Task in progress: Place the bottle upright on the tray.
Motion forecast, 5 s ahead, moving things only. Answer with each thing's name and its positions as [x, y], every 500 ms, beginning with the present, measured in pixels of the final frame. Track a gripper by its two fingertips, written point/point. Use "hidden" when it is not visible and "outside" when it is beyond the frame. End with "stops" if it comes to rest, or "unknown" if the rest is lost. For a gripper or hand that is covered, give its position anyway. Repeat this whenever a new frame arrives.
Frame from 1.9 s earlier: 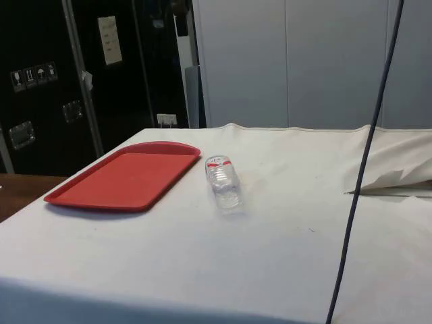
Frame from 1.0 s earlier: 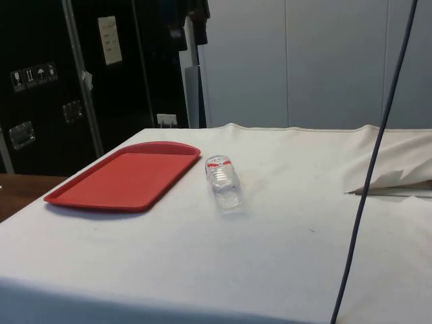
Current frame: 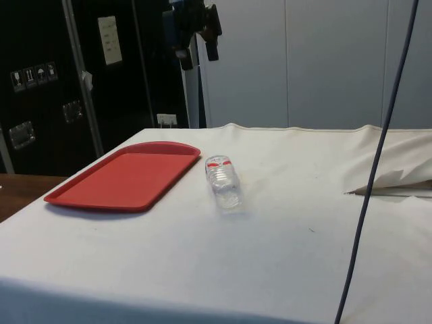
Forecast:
black two-finger gripper: [188, 69]/[214, 60] [190, 82]/[219, 71] [192, 91]/[223, 80] [193, 96]/[225, 85] [193, 100]/[227, 90] [194, 106]/[230, 97] [195, 113]/[233, 103] [196, 123]/[236, 114] [194, 130]/[235, 121] [192, 135]/[232, 126] [195, 144]/[235, 135]

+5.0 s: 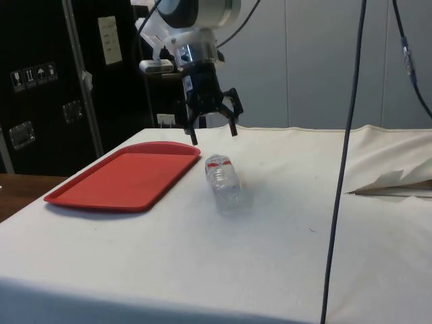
clear plastic bottle with red label: [223, 182] [223, 182] [223, 182] [223, 182] [223, 182] [224, 182] [223, 177] [217, 162] [207, 152] [196, 145] [186, 138]
black two-finger gripper: [195, 144]/[235, 135] [199, 156]/[238, 147] [201, 167]/[241, 158] [202, 171]/[241, 164] [201, 175]/[241, 168] [203, 179]/[239, 172] [208, 176]/[232, 170] [203, 163]/[226, 158] [195, 153]/[217, 149] [185, 144]/[207, 141] [175, 135]/[196, 132]

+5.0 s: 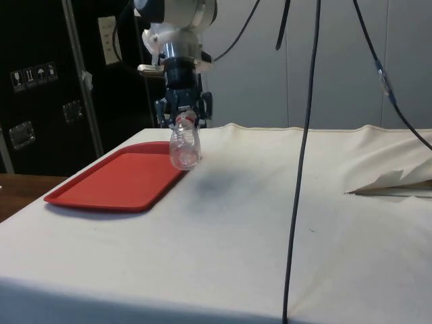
clear plastic bottle with red label: [186, 138] [174, 132] [164, 126] [156, 122] [150, 119] [147, 117] [145, 115] [144, 113] [142, 110] [141, 108] [141, 106]
black two-finger gripper: [175, 135]/[196, 132] [167, 125]/[187, 123] [158, 119]/[178, 118] [150, 114]/[169, 114] [144, 110]/[163, 111] [141, 108]/[159, 109] [138, 106]/[156, 107] [136, 103]/[154, 104] [134, 100]/[152, 101] [133, 98]/[150, 99] [132, 96]/[149, 96]

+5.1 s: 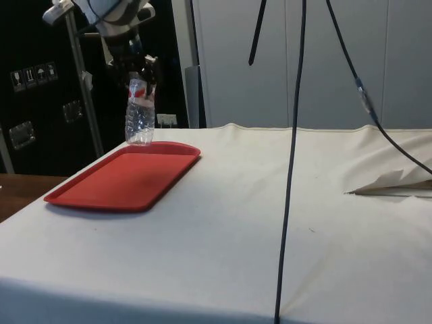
clear plastic bottle with red label: [140, 106] [137, 105] [133, 106] [135, 111] [135, 116] [133, 122] [131, 127] [130, 126] [132, 130] stops
black two-finger gripper: [132, 95]/[149, 96] [128, 93]/[144, 95] [125, 96]/[140, 97] [127, 102]/[142, 103] [127, 107]/[141, 108] [125, 114]/[139, 114] [123, 119]/[137, 119] [121, 119]/[136, 119] [124, 123]/[138, 122] [122, 124]/[141, 123] [119, 124]/[146, 123]

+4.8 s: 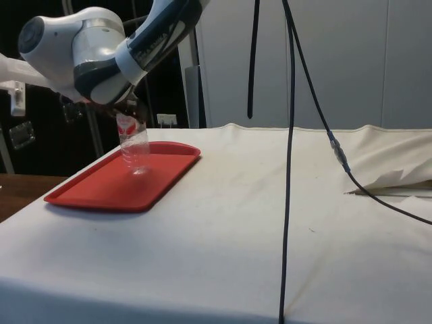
black two-finger gripper: [121, 124]/[143, 123] [116, 125]/[150, 122] [113, 120]/[149, 117] [112, 111]/[146, 107] [110, 101]/[144, 97] [109, 90]/[142, 85] [107, 81]/[140, 76] [107, 76]/[138, 72] [109, 71]/[138, 70] [110, 65]/[138, 68] [113, 61]/[140, 64]

